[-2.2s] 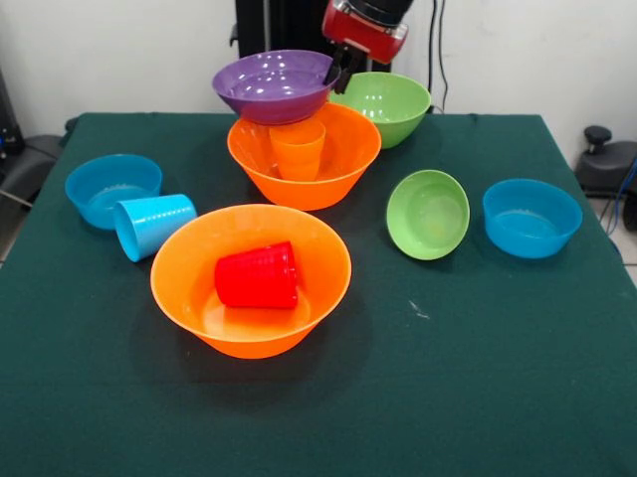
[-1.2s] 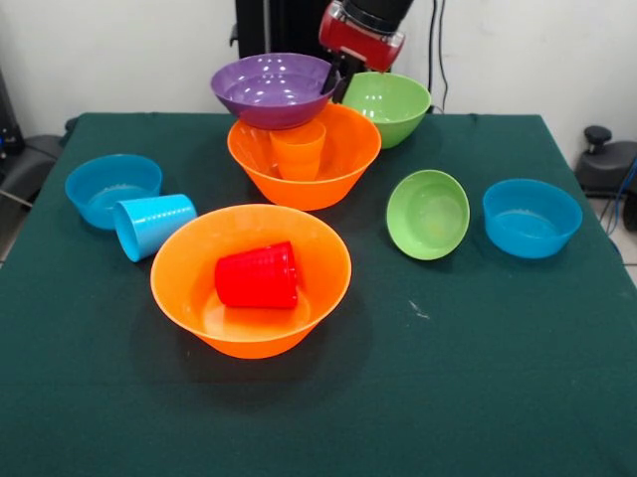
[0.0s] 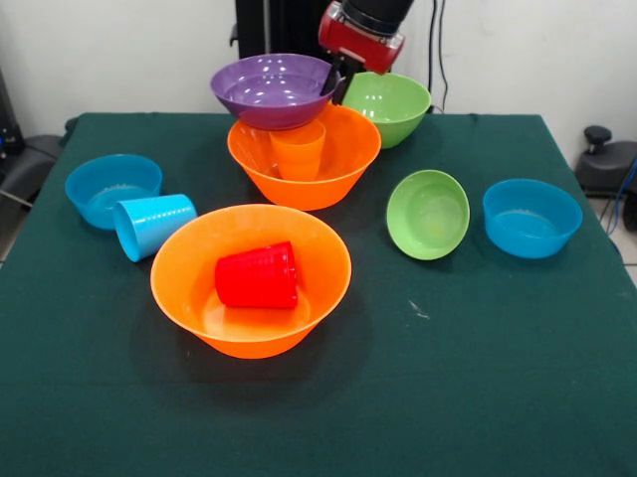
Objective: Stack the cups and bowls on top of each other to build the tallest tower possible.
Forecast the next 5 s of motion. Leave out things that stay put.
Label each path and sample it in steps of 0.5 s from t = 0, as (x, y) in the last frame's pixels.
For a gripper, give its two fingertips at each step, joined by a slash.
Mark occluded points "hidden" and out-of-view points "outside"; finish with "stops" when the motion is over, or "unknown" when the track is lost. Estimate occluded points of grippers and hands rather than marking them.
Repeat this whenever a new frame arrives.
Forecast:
purple bowl: (275, 90) (281, 91) (287, 93) (288, 102) (271, 109) (262, 113) (261, 115) (268, 117) (270, 113) (275, 99) (280, 86)
gripper: (334, 101)/(334, 101) (340, 102)/(340, 102) (347, 107)/(347, 107) (345, 116)/(345, 116) (327, 126)/(327, 126) (309, 135)/(309, 135) (310, 140)/(310, 140) (324, 139)/(324, 139) (325, 132)/(325, 132) (321, 107)/(321, 107) (329, 91)/(329, 91)

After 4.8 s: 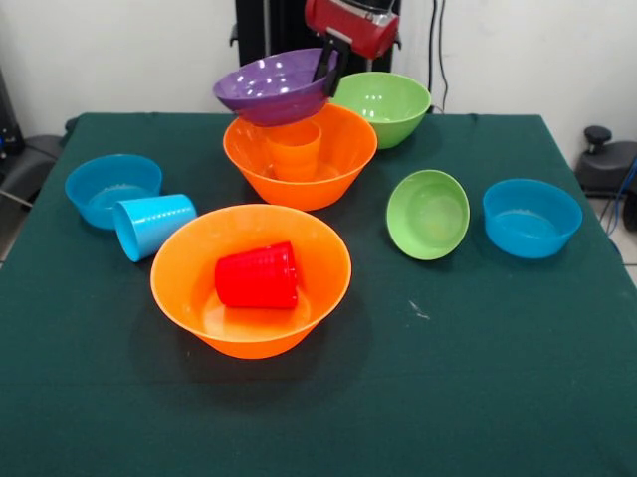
purple bowl: (277, 87) (285, 84) (284, 80) (277, 64) (265, 54) (255, 60) (252, 69) (259, 74) (268, 77) (272, 81) (269, 93)
gripper: (326, 93)/(326, 93) (332, 92)/(332, 92) (331, 91)/(331, 91) (325, 80)/(325, 80) (313, 67)/(313, 67) (299, 83)/(299, 83) (296, 95)/(296, 95) (299, 97)/(299, 97) (313, 101)/(313, 101) (315, 105)/(315, 105) (312, 115)/(312, 115)

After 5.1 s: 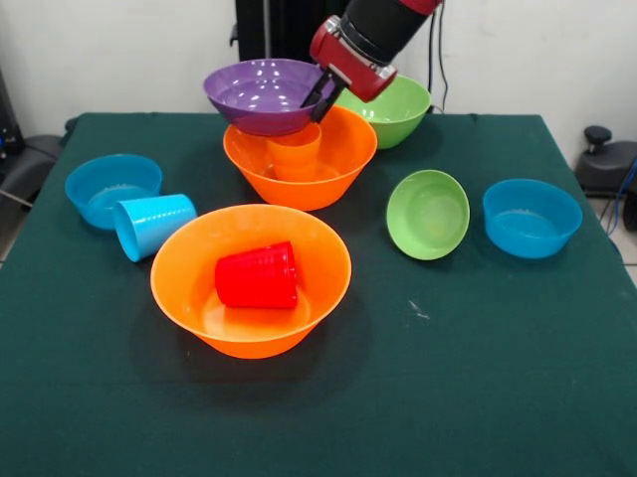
gripper: (312, 119)/(312, 119) (314, 125)/(314, 125) (323, 126)/(323, 126) (327, 126)/(327, 126) (325, 123)/(325, 123) (324, 118)/(324, 118) (324, 119)/(324, 119) (329, 122)/(322, 116) (345, 130)/(321, 110) (343, 126)/(319, 106) (343, 106)/(319, 87)

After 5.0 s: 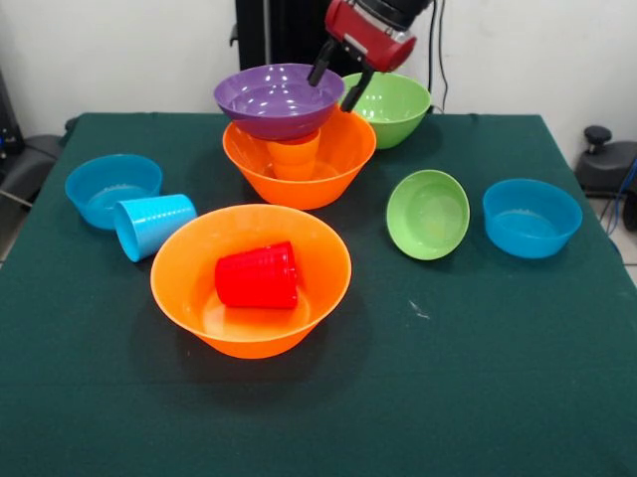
gripper: (343, 106)/(319, 87) (354, 95)/(329, 76) (374, 100)/(348, 82) (395, 125)/(370, 108) (421, 108)/(396, 94) (447, 78)/(422, 66) (417, 84)/(393, 71) (350, 84)/(330, 69) (313, 99)/(295, 82) (314, 106)/(296, 87) (366, 29)/(345, 8)

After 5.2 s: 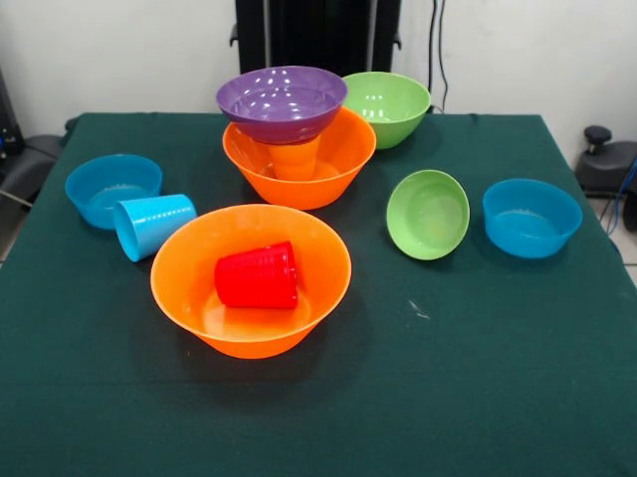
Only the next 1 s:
gripper: outside (375, 58)/(349, 41) (363, 150)/(334, 135)

